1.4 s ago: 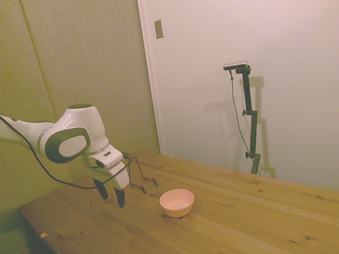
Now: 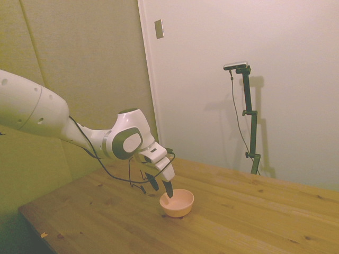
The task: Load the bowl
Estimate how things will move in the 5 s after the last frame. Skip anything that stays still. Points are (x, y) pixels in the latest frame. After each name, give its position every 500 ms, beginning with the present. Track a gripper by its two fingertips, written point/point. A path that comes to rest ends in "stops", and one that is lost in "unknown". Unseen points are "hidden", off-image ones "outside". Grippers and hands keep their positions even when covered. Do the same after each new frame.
pink bowl: (177, 203) (177, 203) (177, 203) (172, 199) (161, 186) (147, 168) (144, 166) (141, 165) (140, 168) (140, 171) (141, 173)
gripper: (170, 194)/(158, 187) (171, 200)/(159, 194) (171, 199)/(163, 195) (167, 198)/(165, 196) (152, 177)/(152, 177) (139, 155)/(139, 155) (137, 150)/(137, 150) (134, 154)/(134, 154) (133, 157)/(133, 157) (133, 161)/(133, 161) (134, 162)/(134, 162)

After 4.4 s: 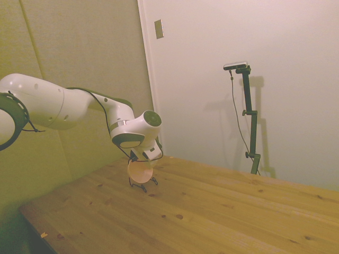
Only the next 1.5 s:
gripper: (133, 159)/(133, 159) (134, 162)/(134, 162) (136, 163)/(134, 161) (141, 160)/(135, 152)

